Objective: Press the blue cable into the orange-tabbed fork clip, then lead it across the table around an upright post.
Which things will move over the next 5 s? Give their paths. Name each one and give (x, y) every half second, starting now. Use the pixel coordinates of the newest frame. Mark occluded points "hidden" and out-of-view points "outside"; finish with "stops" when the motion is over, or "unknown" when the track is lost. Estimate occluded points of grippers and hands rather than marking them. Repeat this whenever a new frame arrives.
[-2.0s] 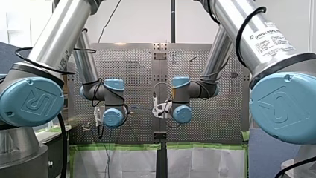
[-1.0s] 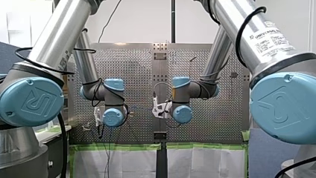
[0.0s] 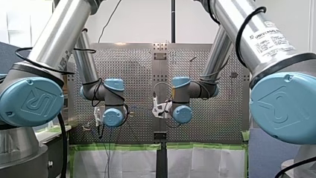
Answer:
blue cable: (111, 134) (111, 134) (111, 134) (111, 134) (111, 134) (109, 136) (109, 136) (109, 136) (107, 135) (105, 130) (105, 131)
robot's left gripper: (124, 109) (124, 109) (124, 109) (124, 109) (124, 109) (122, 115) (122, 115) (122, 115) (121, 115) (116, 108) (114, 105)
robot's right gripper: (169, 105) (169, 105) (169, 105) (169, 105) (169, 105) (170, 113) (170, 116) (170, 116) (168, 114) (161, 99) (162, 113)

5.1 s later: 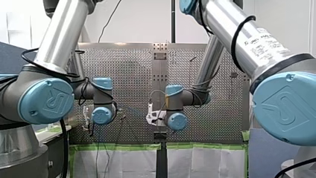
blue cable: (105, 132) (106, 135) (107, 136) (108, 141) stops
robot's left gripper: (113, 106) (114, 110) (114, 116) (114, 128) (115, 129) (113, 126) (112, 125) (112, 124) (113, 122) (114, 121) (113, 119)
robot's right gripper: (162, 115) (166, 113) (170, 114) (169, 118) (170, 117) (169, 126) (168, 130) (166, 129) (167, 128) (171, 127) (173, 123)

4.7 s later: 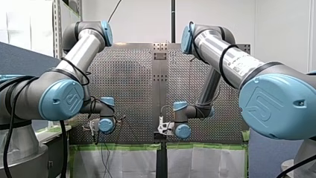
robot's left gripper: (113, 120) (112, 119) (110, 125) (113, 126) (117, 120) (117, 117) (118, 122) (117, 122) (117, 122) (118, 122) (124, 120)

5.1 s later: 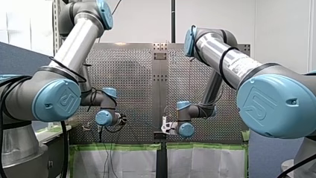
blue cable: (114, 137) (115, 136) (116, 136) (117, 135) (117, 135) (118, 135) (118, 132) (120, 126) (122, 119) (124, 114) (124, 111)
robot's left gripper: (124, 119) (128, 117) (129, 119) (130, 117) (130, 117) (132, 117) (135, 111) (137, 100) (140, 84) (141, 67) (143, 61)
robot's right gripper: (174, 126) (174, 127) (174, 127) (174, 127) (174, 127) (174, 127) (174, 119) (172, 107) (171, 90) (171, 69) (174, 52)

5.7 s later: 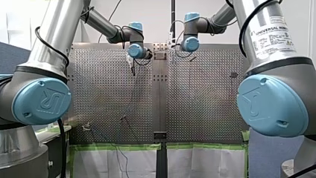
blue cable: (125, 108) (128, 107) (130, 105) (132, 103) (134, 101) (136, 101) (139, 101) (142, 102) (146, 103) (153, 105) (160, 108)
robot's left gripper: (150, 54) (154, 48) (163, 50) (170, 53) (174, 49) (175, 54) (176, 61) (176, 65) (174, 66) (173, 69) (171, 74)
robot's right gripper: (181, 45) (191, 41) (199, 41) (207, 41) (213, 42) (217, 50) (217, 60) (215, 68) (213, 77) (215, 98) (218, 104)

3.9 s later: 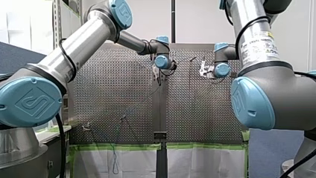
blue cable: (145, 102) (152, 105) (158, 108) (162, 110) (162, 111) (161, 112) (161, 111) (162, 111) (166, 110) (169, 109) (173, 108)
robot's left gripper: (174, 66) (174, 68) (171, 74) (173, 74) (172, 74) (172, 75) (171, 76) (172, 75) (175, 74) (177, 68) (185, 58)
robot's right gripper: (214, 75) (215, 94) (217, 104) (220, 110) (228, 127) (233, 134) stops

